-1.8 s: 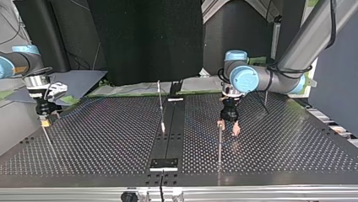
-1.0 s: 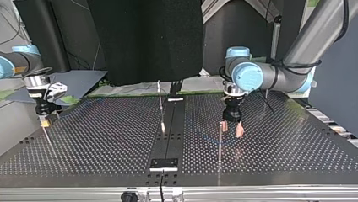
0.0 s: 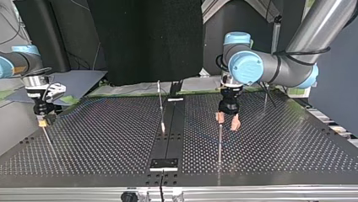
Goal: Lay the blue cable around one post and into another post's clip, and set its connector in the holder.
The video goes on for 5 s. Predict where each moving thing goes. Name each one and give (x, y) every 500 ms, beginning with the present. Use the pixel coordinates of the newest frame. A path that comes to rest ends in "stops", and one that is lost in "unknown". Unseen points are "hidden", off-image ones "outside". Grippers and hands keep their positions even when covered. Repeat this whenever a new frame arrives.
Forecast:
robot's left gripper: (227, 119) (226, 118) (227, 118) (236, 117) (247, 117) (253, 126) (246, 134) (251, 137) (250, 131) (250, 130) (246, 131)

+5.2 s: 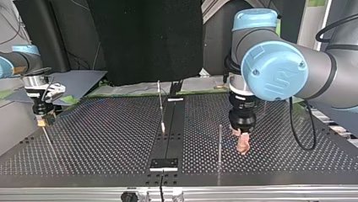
robot's left gripper: (240, 133) (230, 133) (233, 133) (234, 133) (226, 127) (230, 121) (218, 111) (212, 101) (207, 91) (206, 82) (205, 71)

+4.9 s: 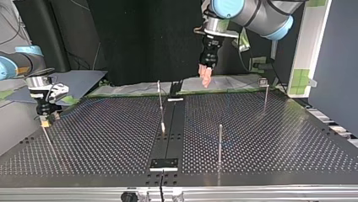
robot's left gripper: (205, 73) (206, 63) (209, 54) (210, 54) (210, 58) stops
robot's right gripper: (50, 120) (50, 120) (51, 120) (52, 121) (51, 121) (52, 120) (52, 120) (54, 120) (55, 120) (59, 120) (61, 117)

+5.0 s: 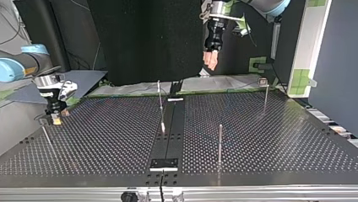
robot's left gripper: (210, 59) (211, 59) (211, 59) (215, 58) (221, 55) stops
robot's right gripper: (61, 117) (60, 117) (65, 112) (76, 110) (92, 100) (110, 88) (127, 82) (144, 74) (152, 65) (146, 65) (148, 62)

